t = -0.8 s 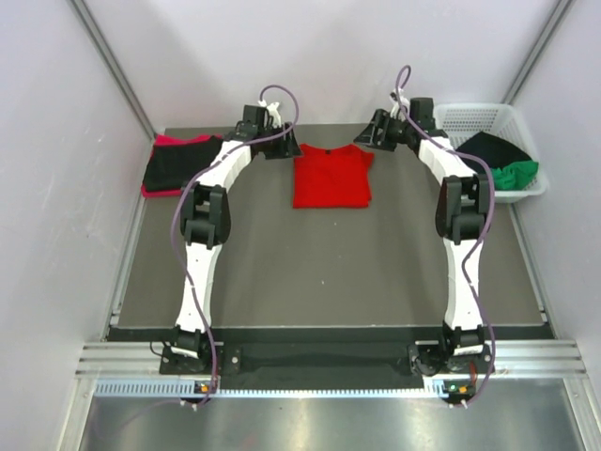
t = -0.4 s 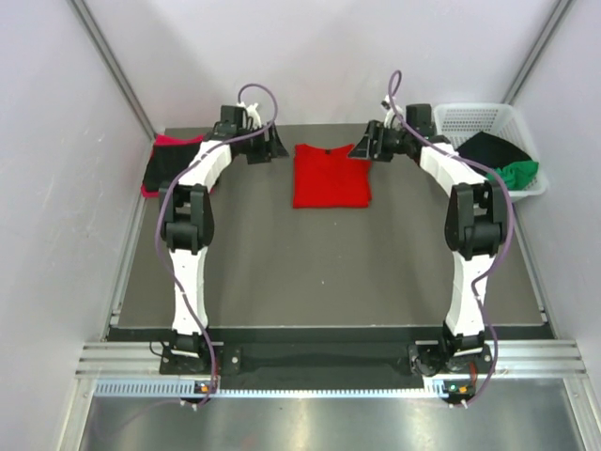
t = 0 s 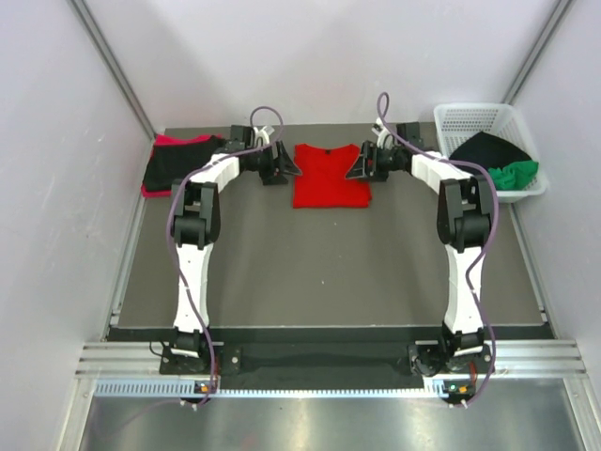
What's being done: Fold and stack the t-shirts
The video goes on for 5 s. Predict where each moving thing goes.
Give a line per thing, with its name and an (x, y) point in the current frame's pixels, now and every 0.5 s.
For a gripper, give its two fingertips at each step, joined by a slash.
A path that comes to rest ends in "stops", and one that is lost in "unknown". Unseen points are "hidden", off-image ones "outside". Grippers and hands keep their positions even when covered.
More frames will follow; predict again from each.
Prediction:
folded red t-shirt: (332, 177) (332, 176) (332, 176) (290, 178) (237, 173) (214, 161) (196, 152) (192, 154) (186, 157) (181, 159) (178, 161)
robot's left gripper: (288, 182)/(301, 174) (307, 177)/(313, 171) (311, 177)/(311, 177) (269, 168)/(269, 168) (224, 158)/(224, 158) (207, 140)/(207, 140) (184, 133)/(184, 133) (168, 138)/(168, 138) (163, 144)/(163, 144) (147, 142)/(155, 144) (181, 117)/(210, 126)
robot's right gripper: (346, 178)/(356, 180) (345, 180)/(356, 183) (350, 179)/(363, 180) (375, 160)/(390, 159) (378, 158)/(390, 159) (377, 158)/(387, 161) (376, 162)/(386, 165) (368, 166)/(378, 169) (367, 168)/(377, 171) (365, 169)/(374, 171) (364, 167)/(382, 168)

